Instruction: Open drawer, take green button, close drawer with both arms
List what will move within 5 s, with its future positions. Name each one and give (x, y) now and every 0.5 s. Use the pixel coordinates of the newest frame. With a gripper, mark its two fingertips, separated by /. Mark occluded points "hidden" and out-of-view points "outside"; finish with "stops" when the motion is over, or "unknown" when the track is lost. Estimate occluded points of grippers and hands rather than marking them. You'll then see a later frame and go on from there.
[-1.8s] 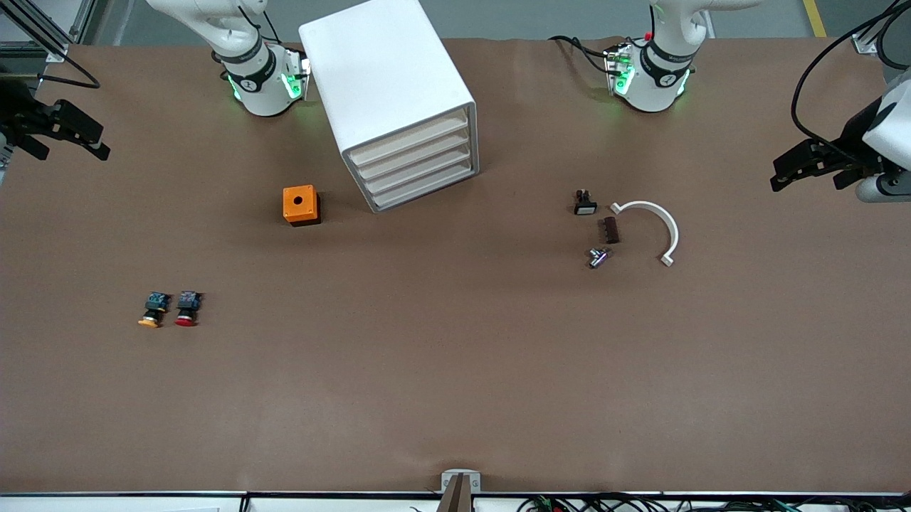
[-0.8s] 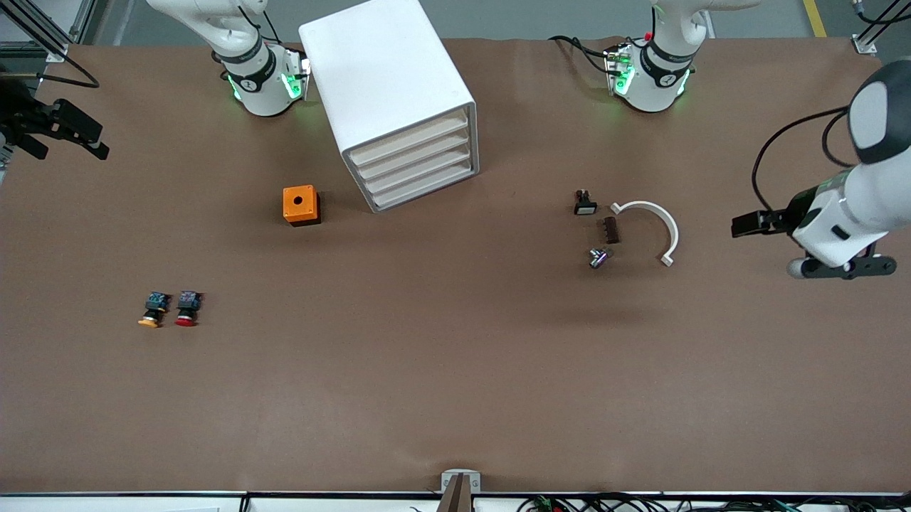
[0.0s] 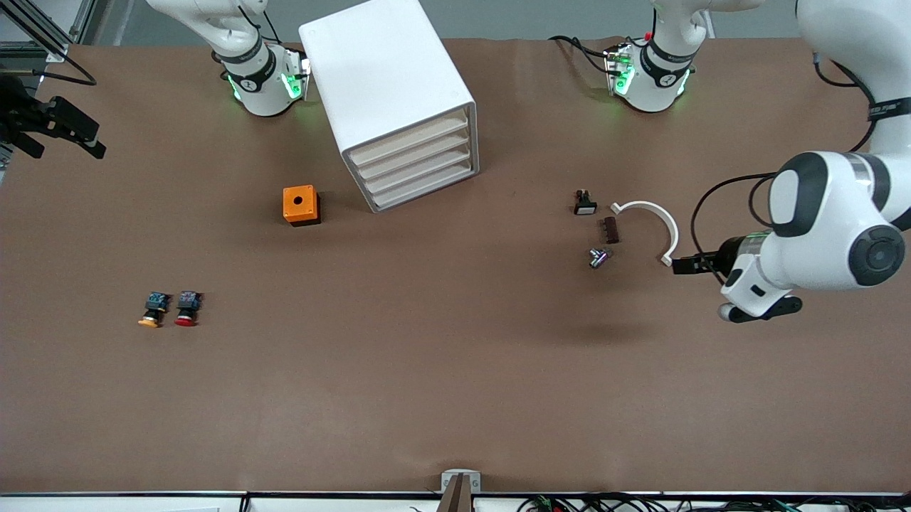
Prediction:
white drawer: (401, 135) (401, 135) (401, 135) (401, 135) (401, 135) (401, 135) (401, 135) (401, 135) (403, 138) (408, 152) (416, 166)
robot's left gripper: (674, 264)/(716, 257) (611, 262)/(646, 240) (551, 245)/(578, 213) (521, 232)/(534, 195) (484, 216)/(489, 183) (471, 200)/(473, 171) (458, 177)/(460, 159) (454, 165)/(455, 149) (449, 156)/(450, 150) (453, 176)/(453, 171) (458, 206)/(458, 200)
robot's right gripper: (45, 154)/(102, 155) (45, 154)/(102, 155) (46, 153)/(103, 153) (48, 150)/(104, 150) (43, 149)/(100, 150) (57, 175)/(111, 176) (67, 206)/(119, 208) (68, 206)/(120, 211) (86, 209)/(135, 215) (136, 214)/(182, 227) (218, 214)/(260, 231)

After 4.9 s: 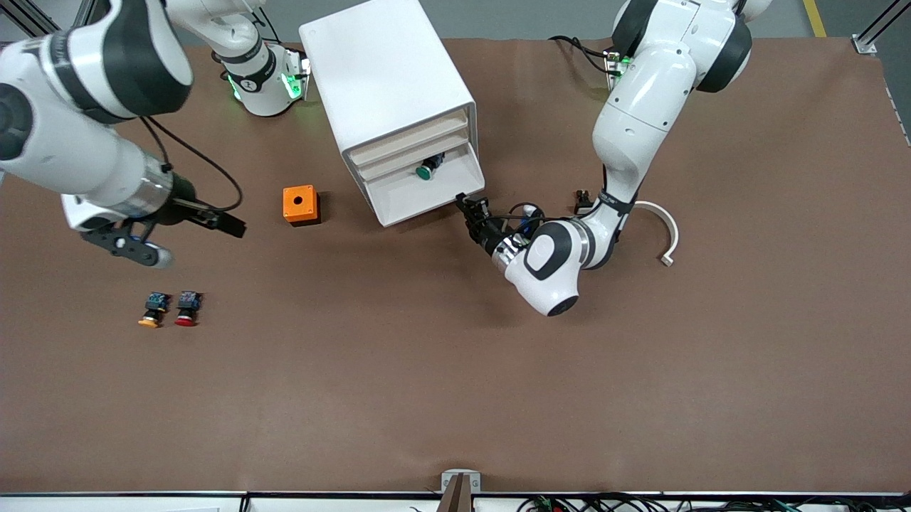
white drawer: (416, 166) (416, 166) (416, 166) (416, 167) (418, 171) (431, 193) (436, 203) stops
green push button: (430, 165) (430, 165) (430, 165) (430, 165) (434, 169) (446, 187) (450, 198) stops
robot's left gripper: (458, 200)/(457, 194) (462, 216)/(461, 207) (454, 208)/(453, 194) (449, 196)/(448, 191) (452, 201)/(451, 196) (467, 222)/(466, 217) (472, 232)/(471, 226) (473, 244)/(473, 221) (483, 273)/(492, 237) (500, 289)/(519, 253) (521, 298)/(549, 271)
robot's right gripper: (196, 215)/(239, 231) (271, 209)/(313, 224) (296, 208)/(337, 222) (303, 205)/(344, 220) (333, 198)/(374, 213) (362, 195)/(401, 211) (392, 189)/(430, 205) (415, 181)/(452, 195) (425, 178)/(460, 194) (432, 181)/(465, 198) (437, 182)/(469, 200)

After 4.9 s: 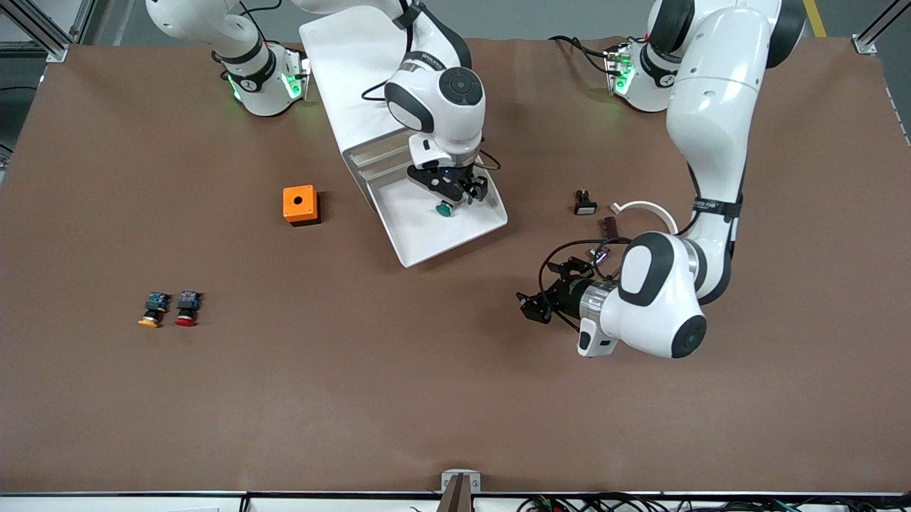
white drawer: (436, 203) (436, 203) (436, 203) (436, 203) (436, 203) (436, 203) (436, 203) (435, 203) (431, 198) (418, 175) (409, 154)
green push button: (450, 198) (450, 198) (450, 198) (442, 207) (432, 219) (364, 252) (292, 286) (243, 306) (231, 307) stops
robot's left gripper: (518, 295)/(546, 267) (526, 314)/(560, 291) (516, 315)/(552, 296) (511, 317)/(549, 301) (498, 310)/(536, 296) (479, 294)/(517, 280) (460, 277)/(497, 267) (447, 266)/(485, 257) (437, 253)/(473, 244) (419, 230)/(454, 219) (409, 213)/(442, 200)
robot's right gripper: (437, 182)/(469, 200) (439, 181)/(471, 198) (439, 182)/(469, 198) (446, 189)/(460, 197) (433, 203)/(447, 213) (370, 230)/(388, 238) (284, 278)/(302, 282) (239, 295)/(256, 298) (225, 298)/(241, 301) (216, 299)/(231, 303) (219, 297)/(234, 301)

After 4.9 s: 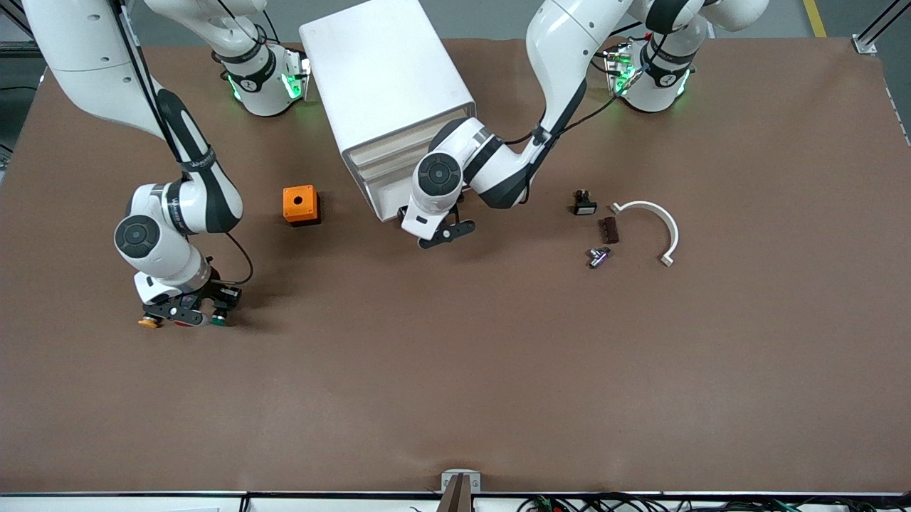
white drawer: (411, 159) (403, 140) stops
robot's left gripper: (411, 216)/(445, 204) (402, 204)/(433, 189) (394, 195)/(425, 179) (394, 203)/(425, 186) (416, 245)/(451, 227) (511, 247)/(552, 232) (611, 236)/(659, 232) (698, 220)/(747, 222) (751, 209)/(801, 212) (770, 211)/(824, 213) (779, 218)/(837, 221)
robot's right gripper: (217, 298)/(232, 302) (222, 297)/(237, 301) (215, 297)/(242, 303) (197, 293)/(235, 300) (148, 268)/(193, 270) (72, 226)/(126, 227) (45, 213)/(103, 215) (17, 201)/(79, 204) outside/(48, 168) (21, 154)/(79, 155) (31, 154)/(90, 153)

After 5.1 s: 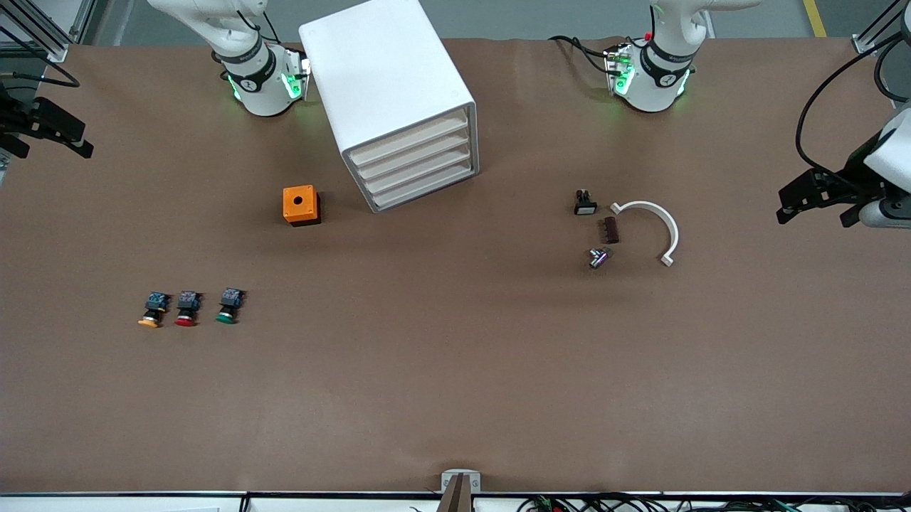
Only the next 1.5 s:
robot's left gripper: (781, 220)/(839, 223) (789, 225)/(849, 227) (793, 225)/(854, 227) (796, 219)/(857, 219)

